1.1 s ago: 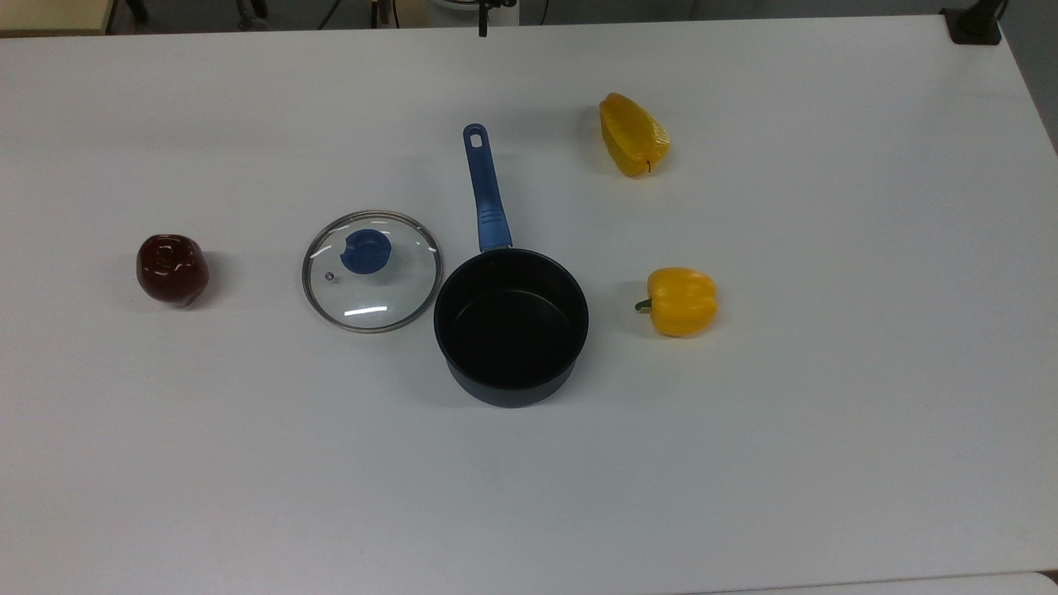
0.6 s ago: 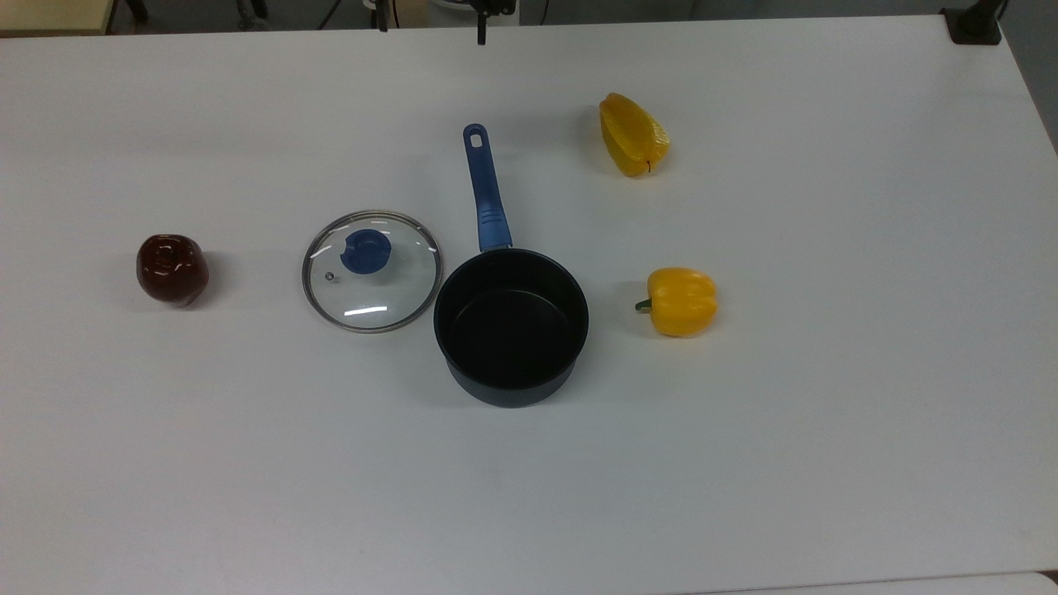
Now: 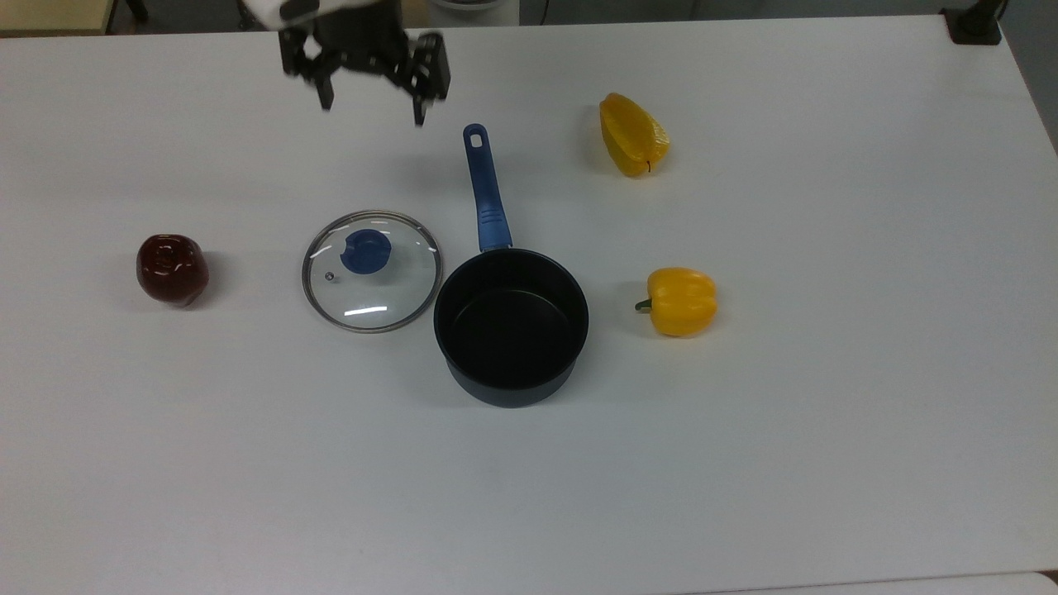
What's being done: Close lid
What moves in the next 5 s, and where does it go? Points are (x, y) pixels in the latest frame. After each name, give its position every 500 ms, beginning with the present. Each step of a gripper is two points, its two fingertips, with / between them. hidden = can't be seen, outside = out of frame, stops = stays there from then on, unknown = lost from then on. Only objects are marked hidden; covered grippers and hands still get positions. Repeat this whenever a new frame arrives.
glass lid with blue knob: (372, 271) (372, 271) (372, 271) (371, 271) (361, 260) (370, 249) (422, 273) (473, 302) (492, 303) stops
gripper: (332, 106)/(416, 120) (316, 183)/(392, 193) (326, 227)/(397, 236) (336, 243)/(394, 249) (341, 245)/(387, 250) (311, 210)/(363, 217) (413, 240)/(469, 237) (443, 280)/(497, 273) (464, 270)/(516, 263) stops

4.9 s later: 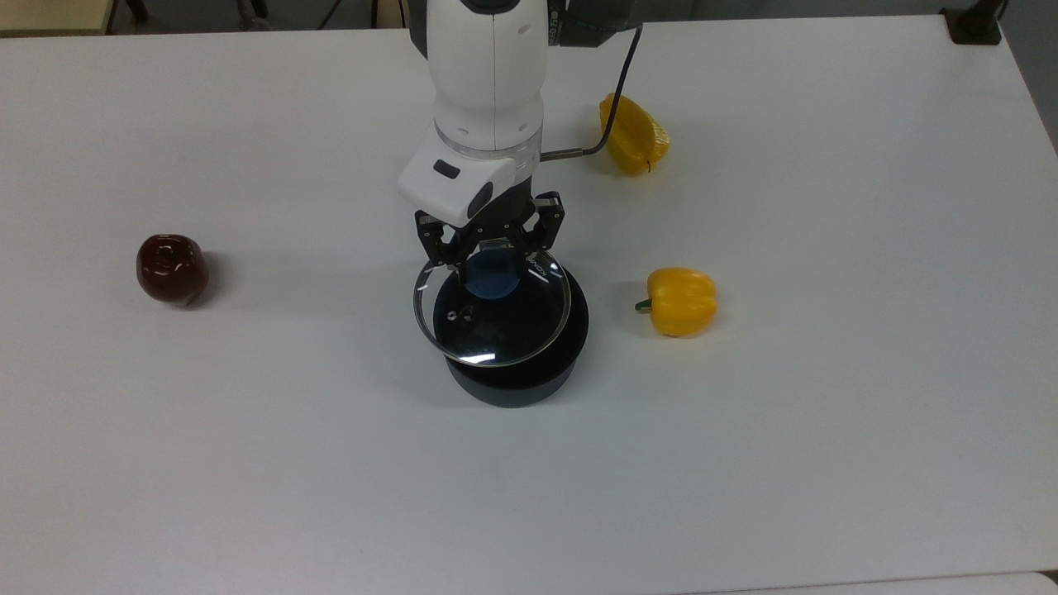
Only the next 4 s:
glass lid with blue knob: (493, 302) (497, 307) (499, 314) (502, 316) (509, 314) stops
gripper: (466, 276)/(517, 269) (469, 279)/(521, 271) (471, 289)/(522, 282) (474, 290)/(526, 282) (483, 290)/(535, 282) (484, 290)/(536, 282) (483, 290)/(543, 279) (466, 276)/(548, 263) (388, 98)/(477, 104)

